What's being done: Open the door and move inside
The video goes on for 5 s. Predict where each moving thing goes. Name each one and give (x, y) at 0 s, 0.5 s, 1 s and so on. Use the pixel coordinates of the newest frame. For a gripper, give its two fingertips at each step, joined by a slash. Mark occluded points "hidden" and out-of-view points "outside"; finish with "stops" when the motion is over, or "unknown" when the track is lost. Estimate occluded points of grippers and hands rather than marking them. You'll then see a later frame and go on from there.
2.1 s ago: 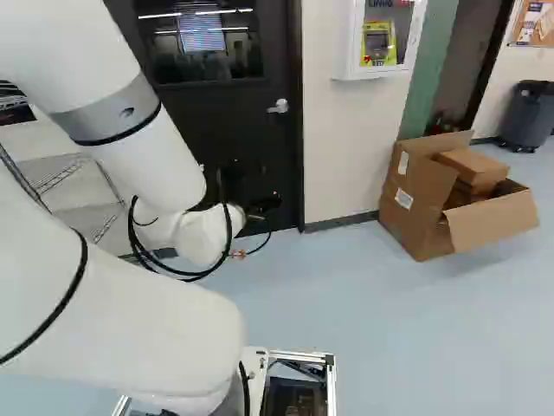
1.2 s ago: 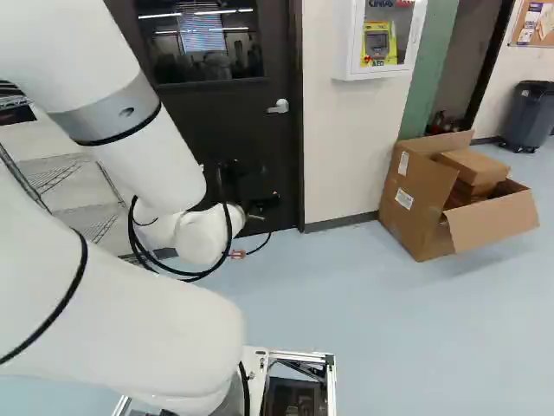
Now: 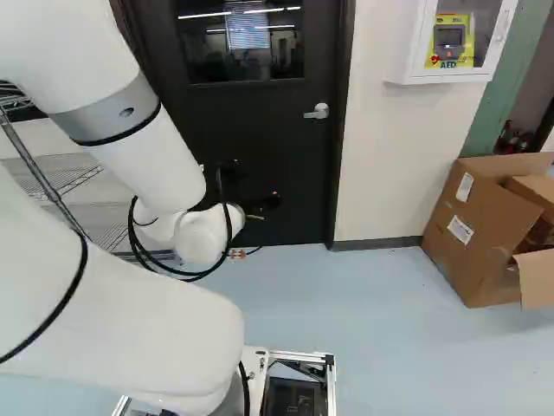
dark door with window and silver lever handle: (243, 115) (241, 120) (238, 124) (236, 126) (235, 128) stops
black robot gripper: (230, 183)/(267, 186) (230, 183)/(267, 186) (230, 183)/(267, 186) (231, 182)/(268, 185) (232, 180)/(269, 184) (233, 179)/(270, 182) (236, 166)/(274, 170) (245, 153)/(281, 156) (256, 140)/(291, 143) (267, 127)/(303, 130) (276, 115)/(309, 116)

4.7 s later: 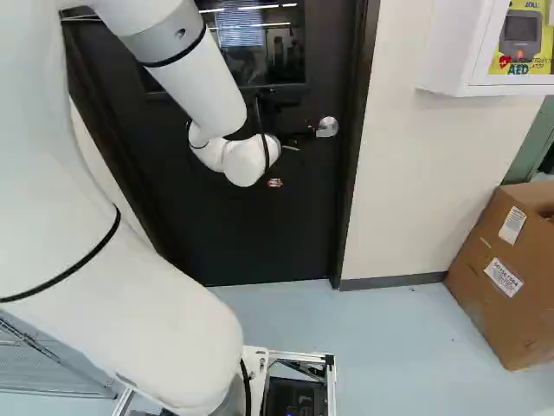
black robot gripper: (273, 121)/(307, 125) (279, 111)/(311, 110) (280, 107)/(308, 105) (281, 106)/(309, 104) (285, 113)/(312, 111) (287, 123)/(313, 122) (288, 132)/(313, 131) (289, 140)/(313, 139) (289, 146)/(313, 146) (289, 153)/(312, 152) (289, 157)/(312, 157)

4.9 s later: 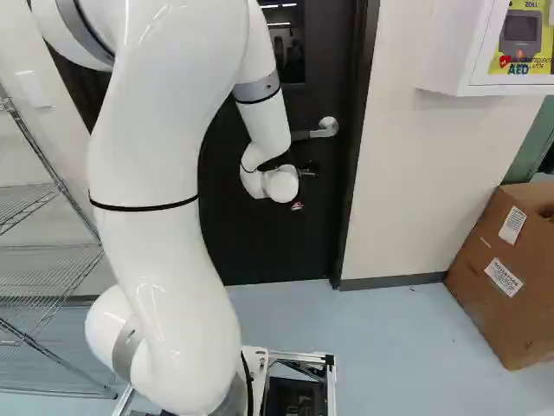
black robot gripper: (289, 158)/(312, 158) (289, 152)/(313, 152) (288, 145)/(314, 145) (287, 138)/(315, 138) (287, 128)/(315, 128) (287, 118)/(315, 118) (288, 117)/(315, 117) (291, 124)/(316, 123) (294, 132)/(318, 131) (296, 140)/(319, 139) (295, 146)/(316, 145)

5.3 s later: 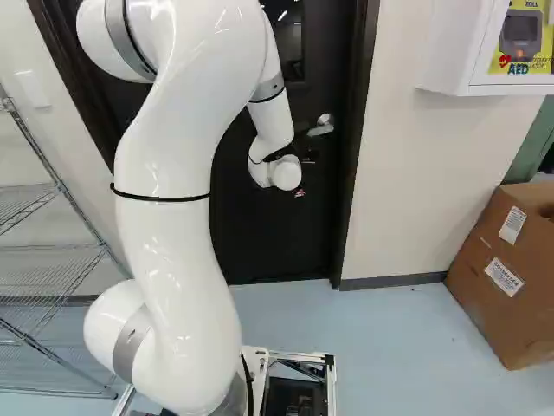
dark door with window and silver lever handle: (232, 127) (230, 125) (228, 122) (223, 119) (219, 116) (215, 114) stops
black robot gripper: (293, 149)/(313, 148) (287, 149)/(307, 148) (282, 146)/(300, 146) (277, 145)/(294, 144) (275, 144)/(291, 143) (272, 143)/(288, 143) (273, 143)/(289, 142) (278, 144)/(295, 143) (284, 145)/(301, 144) (286, 147)/(304, 146) (284, 150)/(304, 149)

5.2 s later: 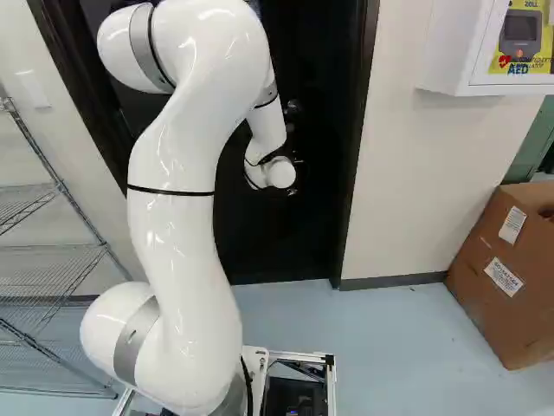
dark door with window and silver lever handle: (212, 112) (212, 112) (212, 112) (212, 112) (212, 112) (208, 112) (203, 114) (205, 115) (207, 118) (206, 121) (199, 127)
black robot gripper: (283, 151)/(303, 150) (279, 155)/(301, 155) (275, 160)/(299, 161) (270, 167)/(296, 168) (264, 175)/(293, 176) (261, 179)/(291, 181) stops

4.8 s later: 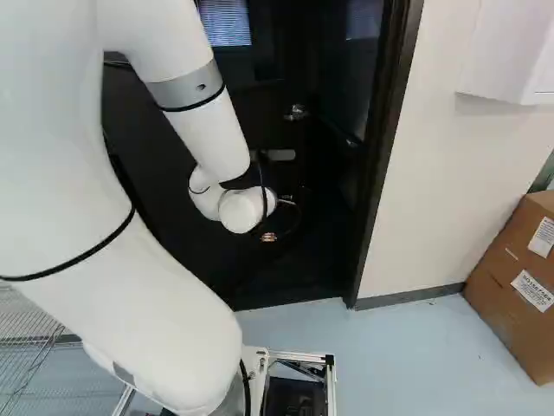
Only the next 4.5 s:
dark door with window and silver lever handle: (204, 124) (190, 130) (174, 139) (167, 145) stops
black robot gripper: (260, 181)/(291, 183) (260, 181)/(291, 183) (260, 181)/(291, 183) (260, 181)/(291, 183) (258, 180)/(289, 182) (254, 178)/(286, 180) (249, 176)/(280, 178) (243, 174)/(273, 176) (237, 172)/(267, 174) (230, 171)/(261, 173)

